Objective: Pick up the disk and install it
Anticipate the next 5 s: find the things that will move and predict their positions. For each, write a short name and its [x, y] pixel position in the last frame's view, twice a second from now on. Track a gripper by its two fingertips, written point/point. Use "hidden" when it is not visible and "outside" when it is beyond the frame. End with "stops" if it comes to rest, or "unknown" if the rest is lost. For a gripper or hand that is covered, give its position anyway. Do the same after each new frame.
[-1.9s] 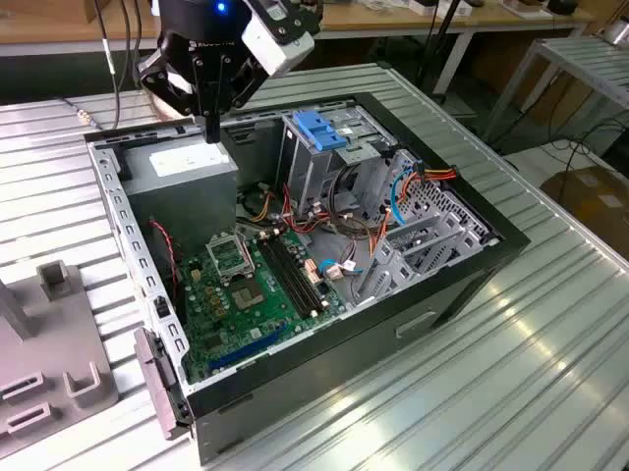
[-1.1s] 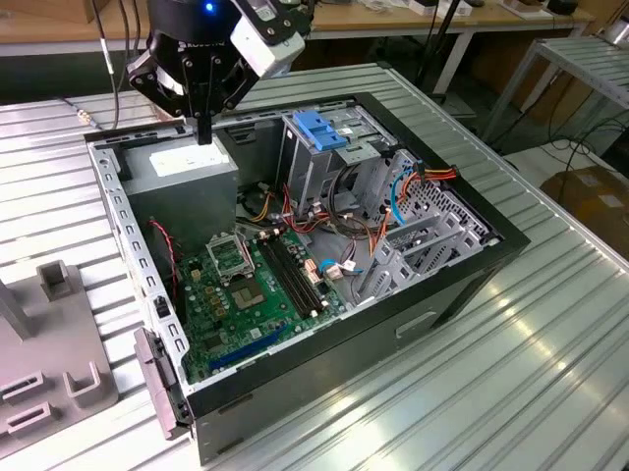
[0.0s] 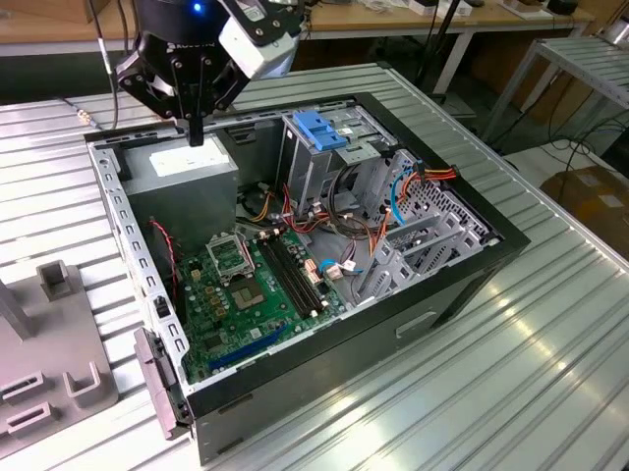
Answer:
gripper: [195, 144]/[195, 144] [192, 145]/[192, 145] [189, 145]/[189, 145] [187, 146]/[187, 146] [185, 146]/[185, 146] [183, 146]/[183, 146] [181, 147]/[181, 147] [179, 147]/[179, 147] [177, 148]/[177, 148] stops

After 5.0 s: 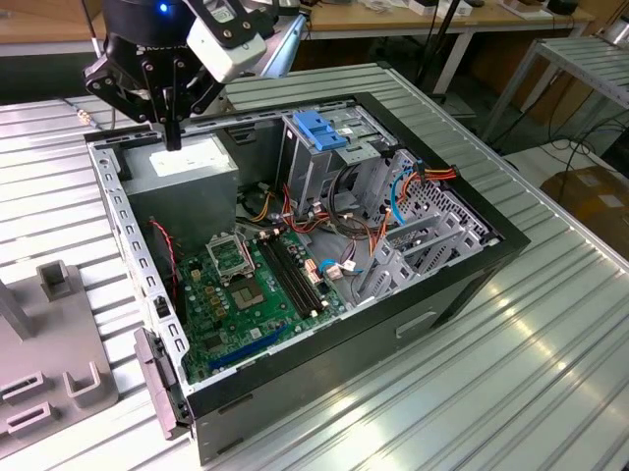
gripper: [173, 148]/[173, 149] [171, 149]/[171, 149] [169, 149]/[169, 149] [167, 150]/[167, 150] [165, 150]/[165, 150] [163, 151]/[163, 151] [161, 151]/[161, 151] [159, 151]/[159, 151] [157, 152]/[157, 152] [154, 152]/[154, 152] [151, 153]/[151, 153]

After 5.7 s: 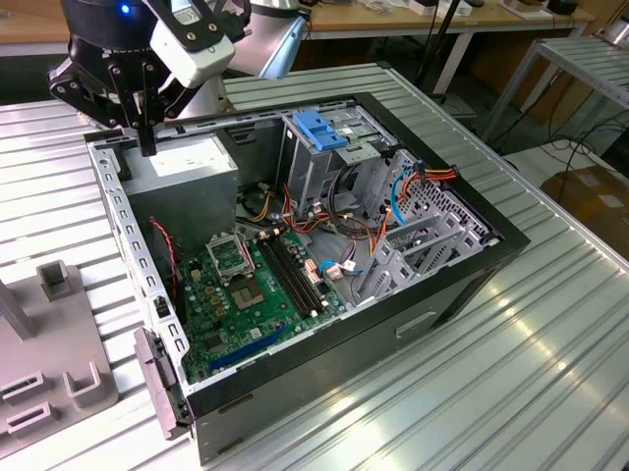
gripper: [148, 154]/[148, 154] [147, 154]/[146, 154] [144, 155]/[144, 155] [142, 155]/[142, 155] [140, 155]/[140, 155] [138, 156]/[138, 156] [135, 156]/[135, 156] [133, 157]/[133, 157] [131, 157]/[130, 157] [128, 158]/[128, 158] [123, 158]/[123, 158]

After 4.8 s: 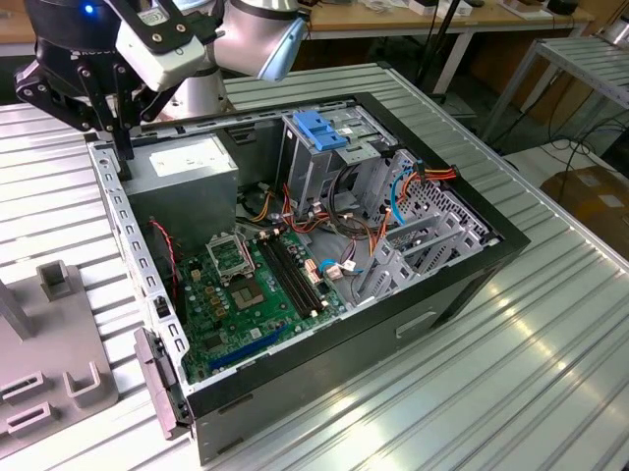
gripper: [125, 158]/[125, 158] [116, 156]/[116, 156] [99, 154]/[98, 154] [78, 157]/[78, 157] [61, 161]/[61, 161] [35, 165]/[35, 165] [34, 165]/[33, 165] [33, 165]/[33, 165] [27, 166]/[26, 166] [18, 168]/[18, 168] [7, 170]/[6, 170]

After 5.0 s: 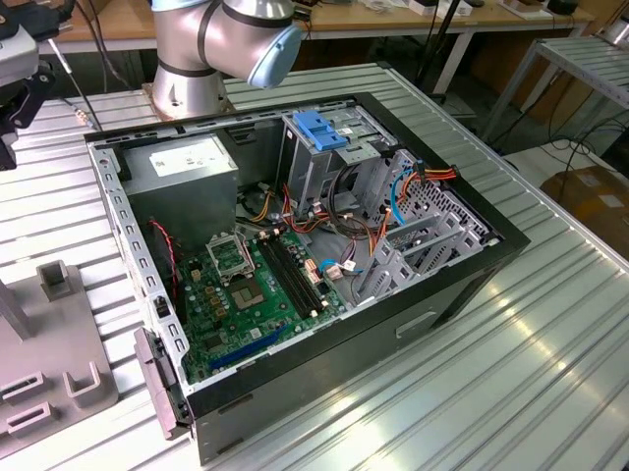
gripper: [7, 170]/[6, 170] outside outside outside outside outside outside outside outside outside outside

